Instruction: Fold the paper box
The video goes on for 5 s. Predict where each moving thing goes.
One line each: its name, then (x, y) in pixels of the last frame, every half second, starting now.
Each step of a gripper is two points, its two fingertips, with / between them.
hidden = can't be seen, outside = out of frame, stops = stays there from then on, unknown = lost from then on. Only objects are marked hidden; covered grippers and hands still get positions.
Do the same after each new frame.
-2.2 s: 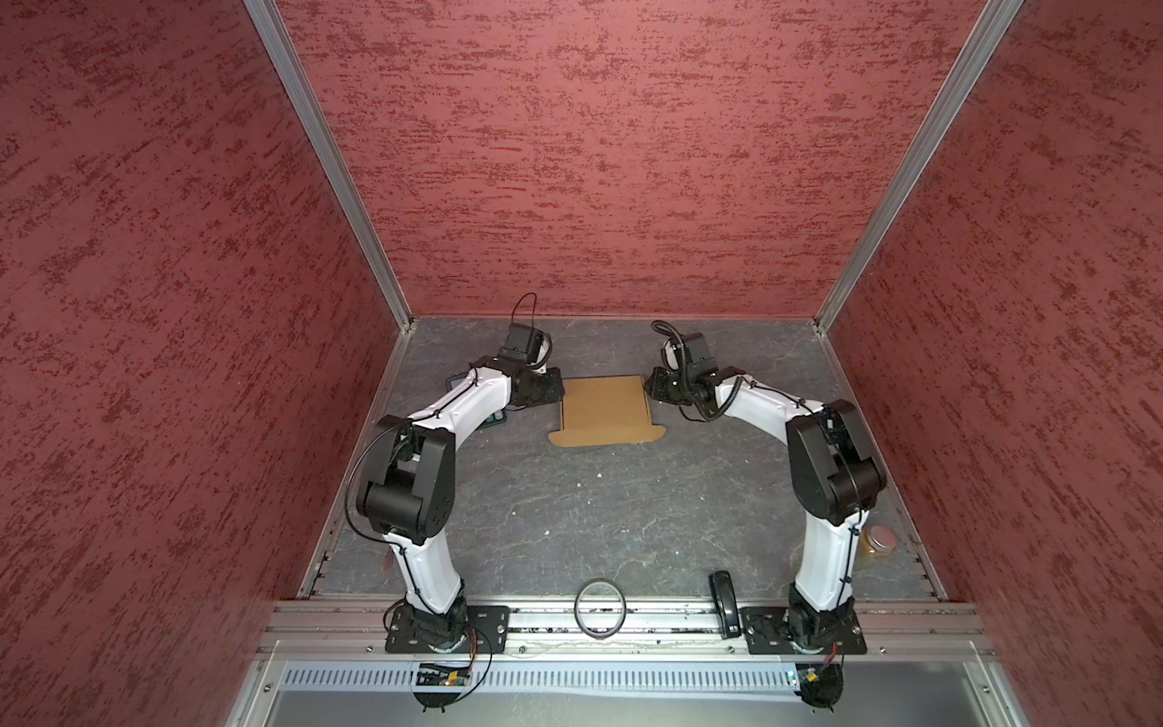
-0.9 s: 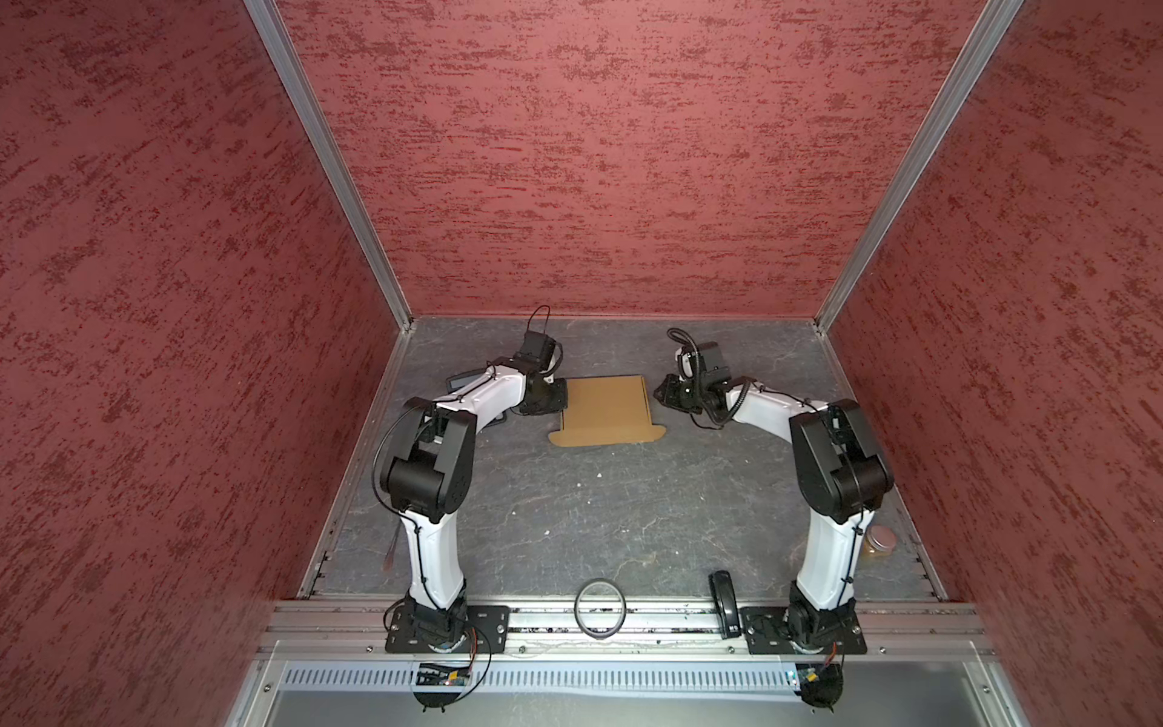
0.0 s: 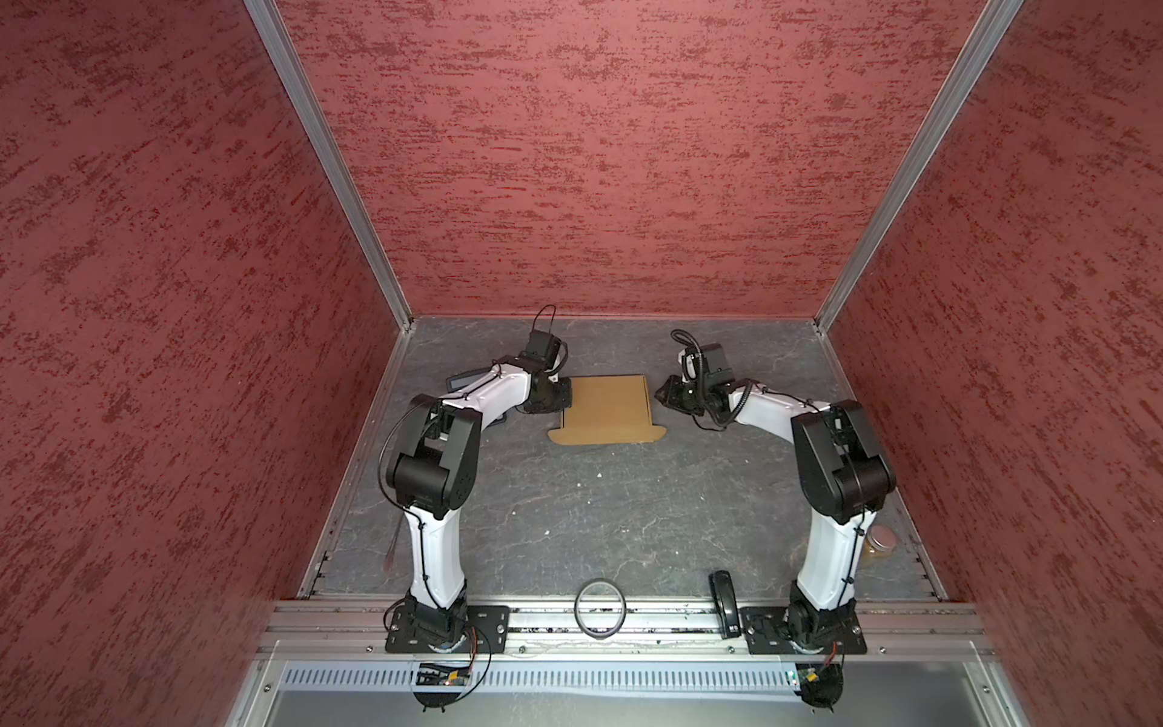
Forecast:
robot's right gripper: (658, 394)/(667, 397) (650, 389)/(668, 396) (636, 391)/(655, 401) (630, 390)/(645, 401) (629, 388)/(641, 399) (627, 380)/(641, 392) (630, 385)/(646, 397) (634, 383)/(650, 395) (632, 380)/(648, 393) (623, 377)/(635, 387) (623, 378)/(631, 385)

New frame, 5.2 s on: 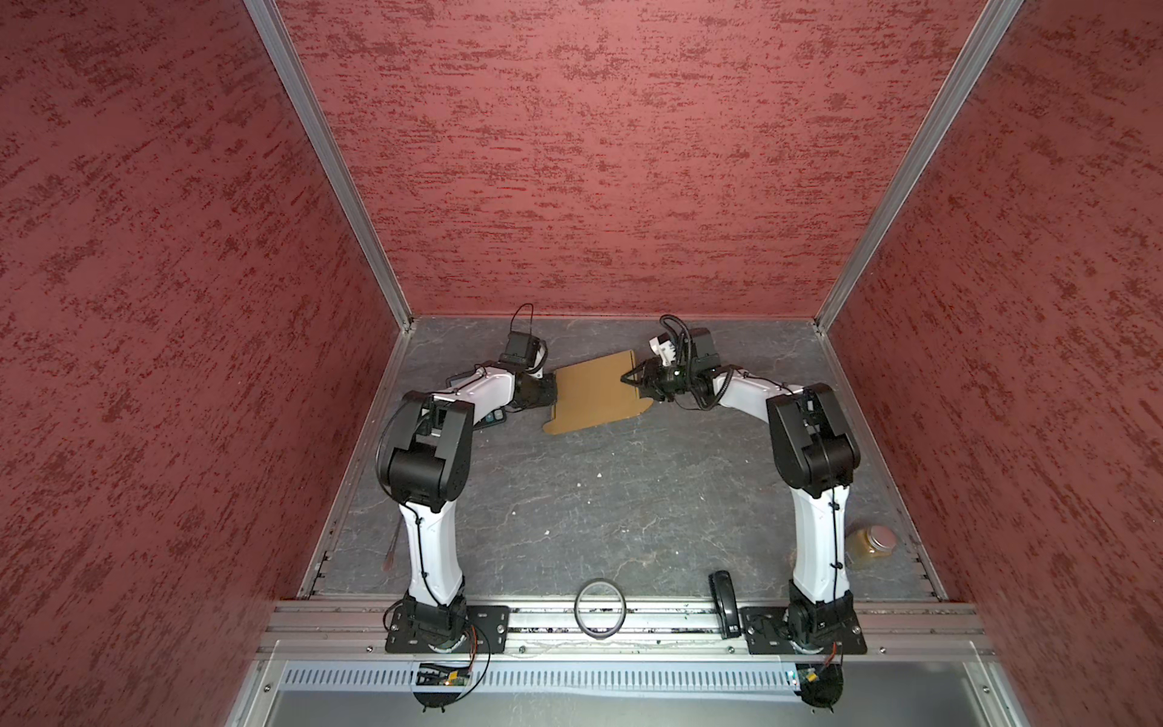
brown cardboard box: (596, 393) (604, 382) (612, 372) (620, 362) (621, 359) (623, 357) (625, 354) (628, 353) (624, 351) (610, 354) (595, 383)
robot's left gripper: (546, 397)/(555, 396) (522, 372)/(558, 362) (528, 373)/(555, 357) (558, 354)/(571, 340) (583, 348)/(590, 338) (599, 349)/(602, 341) (606, 351)/(607, 345) (607, 348)/(608, 344) (611, 349)/(611, 345) (585, 352)/(586, 343) (580, 389)/(583, 372)
robot's right gripper: (623, 378)/(631, 385) (625, 377)/(632, 384) (644, 361)/(650, 368) (654, 347)/(658, 353) (656, 341)/(659, 347) (657, 342)/(659, 347) (659, 341)/(661, 346) (661, 338)/(662, 343) (657, 337)/(659, 347) (677, 330)/(688, 336) (682, 351)/(700, 338)

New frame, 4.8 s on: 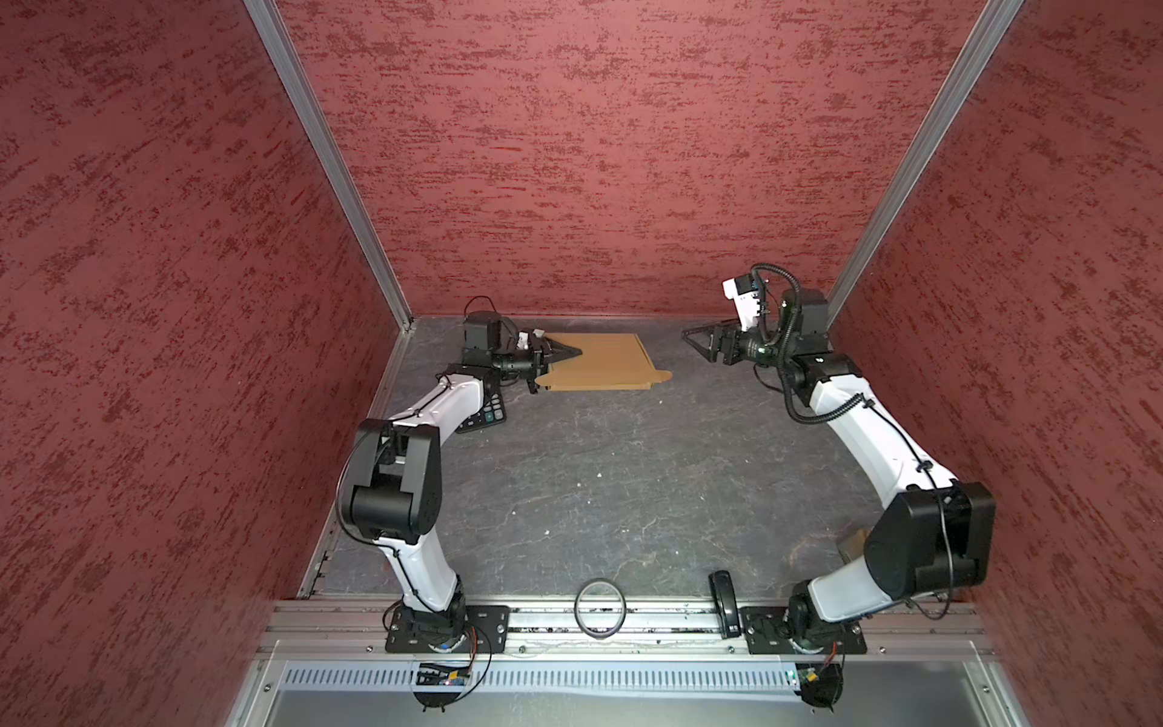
brown cardboard box: (598, 362) (592, 415) (589, 417) (590, 411) (591, 407) (600, 411) (600, 414) (607, 414) (605, 409) (607, 401) (607, 394)
robot's left gripper: (579, 368)/(581, 353) (569, 418)/(573, 399) (563, 422)/(569, 404) (564, 415)/(570, 397) (565, 413)/(570, 395) (576, 419)/(582, 401) (575, 418)/(582, 400) (583, 417)/(591, 399) (584, 413)/(591, 396) (587, 405)/(593, 388) (585, 403)/(591, 385)
robot's right gripper: (684, 334)/(702, 328) (679, 377)/(693, 357) (666, 408)/(674, 384) (653, 425)/(660, 401) (643, 430)/(648, 403) (632, 438)/(639, 408) (637, 455)/(640, 421) (636, 448)/(641, 414) (626, 442)/(634, 407) (619, 430)/(631, 398) (622, 423)/(636, 392)

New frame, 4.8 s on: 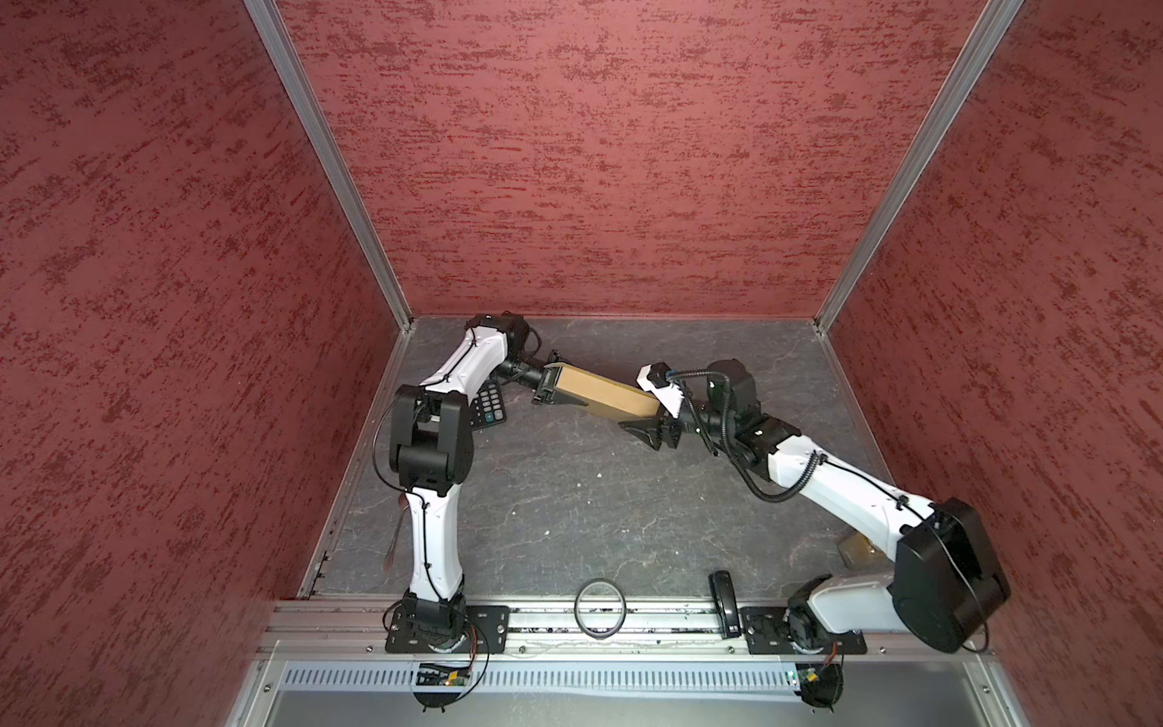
robot's left gripper: (587, 402)/(593, 385) (579, 399)/(584, 381) (578, 395)/(583, 376) (583, 395)/(588, 376) (586, 391)/(591, 373) (595, 389)/(600, 371) (596, 389)/(600, 371) (596, 389)/(600, 371) (592, 393)/(599, 365) (587, 396)/(594, 366) (554, 391)/(561, 362)
robot's right gripper: (618, 425)/(631, 394) (637, 423)/(652, 390) (634, 420)/(645, 389) (633, 410)/(642, 382) (634, 404)/(642, 378) stops

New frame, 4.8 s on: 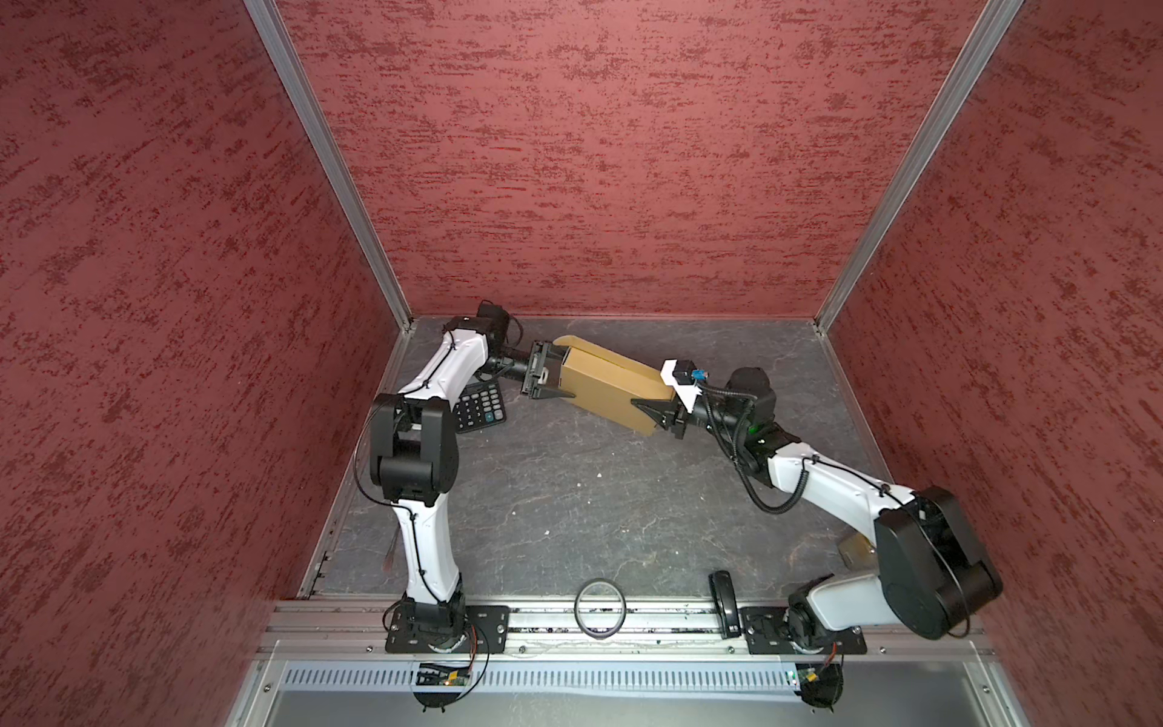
brown cardboard box: (612, 383) (622, 385) (614, 414) (605, 427) stops
robot's left gripper: (574, 394)/(580, 364) (510, 365)/(518, 343) (497, 338)/(507, 327) (548, 378)/(560, 377) (550, 383)/(561, 384) (555, 384)/(560, 385) (561, 389)/(563, 389) stops
robot's right gripper: (633, 399)/(639, 383) (639, 401)/(646, 386) (628, 426)/(634, 413) (619, 433)/(625, 420) stops

